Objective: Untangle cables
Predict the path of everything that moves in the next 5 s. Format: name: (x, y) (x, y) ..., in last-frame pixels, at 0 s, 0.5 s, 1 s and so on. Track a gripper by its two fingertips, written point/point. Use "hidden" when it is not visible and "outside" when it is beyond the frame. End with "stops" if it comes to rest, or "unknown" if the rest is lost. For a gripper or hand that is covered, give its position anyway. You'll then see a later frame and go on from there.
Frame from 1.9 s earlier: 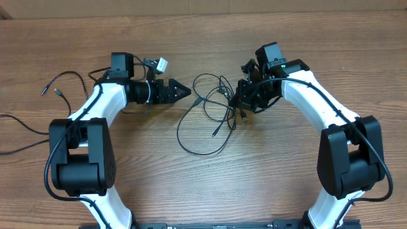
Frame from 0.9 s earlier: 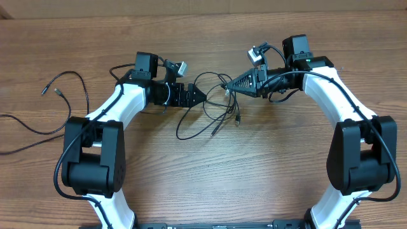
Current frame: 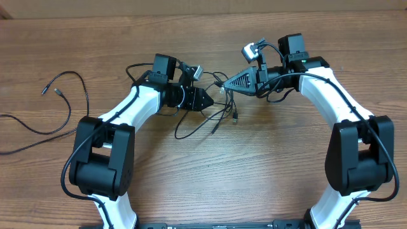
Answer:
long black USB cable: (221, 98) (216, 98) (216, 99) (245, 101) (267, 106) (255, 109) (243, 112) (234, 112) (221, 109) (215, 108) (212, 106)
short black cable: (202, 116) (198, 117) (194, 114) (214, 108) (236, 106) (229, 113) (222, 119) (215, 122) (209, 121) (206, 121) (204, 120)
robot's left gripper: (204, 101)/(211, 101) (203, 98)/(203, 98) (183, 90)/(183, 90) (181, 91)/(181, 91) (155, 90)/(155, 90) (178, 96)/(189, 93) (179, 96)/(191, 94) (188, 91)/(194, 91) (198, 92)/(198, 91) stops
robot's right gripper: (225, 86)/(225, 86) (226, 92)/(226, 92) (252, 106)/(252, 106) (288, 110)/(288, 110) (320, 111)/(320, 111) (271, 108)/(271, 108) (220, 101)/(220, 101) (209, 105)/(209, 105) (196, 100)/(196, 100) (190, 105)/(190, 105) (187, 110)/(187, 110)

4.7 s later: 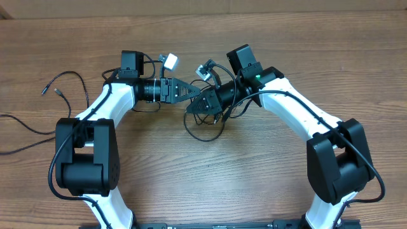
long black USB cable: (213, 107) (211, 105) (209, 103) (205, 101) (202, 99) (202, 101) (209, 100) (213, 95) (212, 90) (209, 91) (207, 91)
short black cable: (205, 121) (204, 120) (203, 119) (202, 118) (202, 116) (200, 116) (197, 115) stops
robot's left gripper: (200, 92)/(200, 91) (199, 89)/(199, 89) (191, 91)/(191, 91) (188, 91)/(188, 91) (187, 91)/(187, 91) (185, 92)/(185, 92) (168, 95)/(168, 95) (157, 95)/(157, 95) (176, 94)/(176, 94) (183, 95)/(183, 95) (183, 95)/(183, 95)
robot's right gripper: (189, 110)/(189, 110) (187, 112)/(187, 111) (194, 110)/(203, 108) (212, 100)/(224, 100) (217, 99)/(222, 99) (220, 100)/(220, 100) (248, 111)/(248, 111) (287, 111)/(289, 112) (239, 95)/(250, 99) (214, 103)/(224, 104) (215, 100)/(224, 100)

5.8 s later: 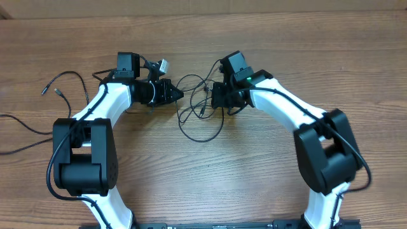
long black USB cable: (207, 91) (210, 92) (212, 94) (213, 95) (213, 97) (213, 99) (214, 101) (214, 102) (217, 104) (223, 105) (223, 105)
short black cable: (197, 113) (197, 113) (197, 113) (197, 113) (197, 113) (197, 113) (198, 113) (199, 114) (200, 115) (204, 118) (185, 102)
robot's left gripper: (183, 94)/(183, 94) (183, 94)/(183, 94) (183, 94)/(183, 94) (183, 94)/(183, 94) (183, 94)/(183, 94) (185, 93)/(185, 93) (186, 93)/(186, 93) (190, 92)/(190, 92) (188, 92)/(188, 92) (188, 90)/(188, 90) (178, 83)/(178, 83)
robot's right gripper: (214, 100)/(214, 100) (233, 108)/(233, 108) (233, 117)/(247, 126) (227, 111)/(227, 111) (211, 104)/(216, 106) (208, 87)/(215, 89) (206, 85)/(221, 89) (207, 79)/(222, 83) (224, 99)/(224, 99) (244, 115)/(244, 115) (264, 114)/(264, 114)

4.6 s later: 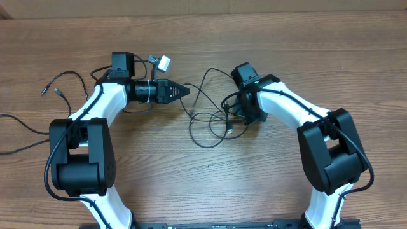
short black cable: (205, 118) (180, 98) (156, 77) (148, 73) (158, 96) (157, 120) (157, 141) (162, 143) (166, 145) (167, 147) (167, 149)
robot's left gripper: (188, 90)/(188, 90) (173, 77)/(173, 77) (150, 68)/(150, 68) (141, 63)/(142, 63) (142, 110)/(142, 110) (140, 136)/(141, 136) (159, 131)/(159, 131) (174, 133)/(174, 133) (175, 139)/(180, 138) (177, 142)/(186, 140) (171, 148)/(185, 145)
robot's right gripper: (248, 116)/(248, 116) (268, 113)/(268, 113) (278, 109)/(281, 110) (286, 104)/(289, 105) stops

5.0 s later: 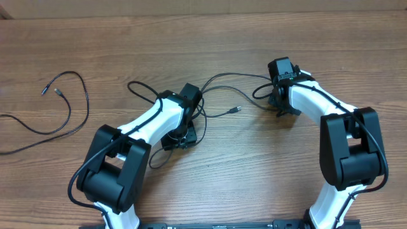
short black cable: (167, 149) (168, 150) (169, 149) (170, 148) (174, 158) (174, 158) (174, 158) (174, 157) (172, 153) (171, 145) (168, 147)
robot's left gripper: (171, 148)/(185, 145) (176, 146)/(177, 145) (172, 143)/(172, 143) (158, 127)/(184, 123) (168, 126)/(186, 126) (172, 141)/(191, 139) (169, 150)/(191, 141) (171, 152)/(184, 140) (170, 142)/(179, 133) (176, 132)/(181, 129) (175, 136)/(175, 136)

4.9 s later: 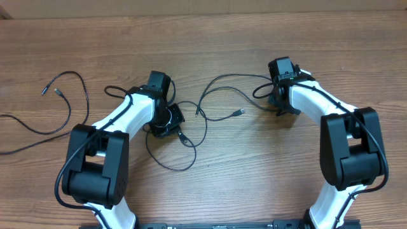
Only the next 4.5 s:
long black USB cable: (220, 103) (218, 107) (218, 107) (214, 110) (213, 112) stops
short black cable: (170, 146) (159, 151) (162, 149) stops
robot's left gripper: (178, 132)/(178, 132) (169, 128)/(169, 128) (161, 118)/(167, 116) (157, 95)/(166, 93) (148, 92)/(161, 89) (147, 92)/(162, 89) (146, 92)/(162, 88) (132, 95)/(150, 90) (128, 97)/(146, 89) (128, 97)/(147, 88)
robot's right gripper: (283, 102)/(290, 105) (280, 101)/(288, 104) (269, 105)/(281, 109) (255, 117)/(270, 122) (232, 129)/(250, 132) (233, 107)/(256, 110) (225, 88)/(227, 89) (198, 99)/(204, 99) (185, 108)/(192, 108) (180, 110)/(190, 110)

